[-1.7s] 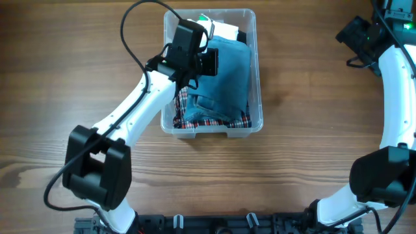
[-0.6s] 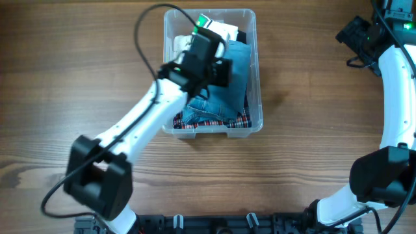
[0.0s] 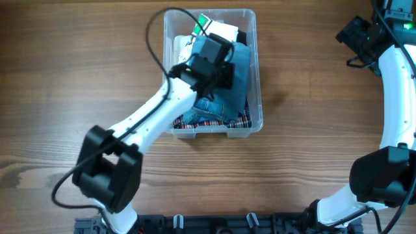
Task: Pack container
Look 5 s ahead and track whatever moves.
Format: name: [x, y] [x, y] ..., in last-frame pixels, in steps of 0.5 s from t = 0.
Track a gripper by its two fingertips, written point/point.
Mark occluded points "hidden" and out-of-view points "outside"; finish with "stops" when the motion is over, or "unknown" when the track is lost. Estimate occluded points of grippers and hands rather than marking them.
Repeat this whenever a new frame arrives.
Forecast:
robot's left gripper: [226, 71]/[226, 71] [194, 60]/[194, 60] [198, 45]/[198, 45] [222, 45]/[223, 45] [214, 40]/[228, 41] [176, 54]/[213, 57] [167, 79]/[203, 83] [160, 92]/[196, 97] [142, 121]/[174, 122] [116, 122]/[148, 122] [114, 122]/[145, 122]

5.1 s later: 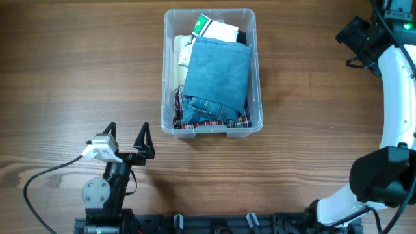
robot's right gripper: [347, 37]/[375, 60] [347, 37]/[375, 60] [347, 37]/[375, 60] [347, 37]/[375, 60] [366, 24]/[403, 52] [350, 83]/[381, 104] [301, 110]/[335, 105] [290, 119]/[329, 110] [286, 123]/[323, 116] [299, 118]/[337, 116] [300, 119]/[338, 118]

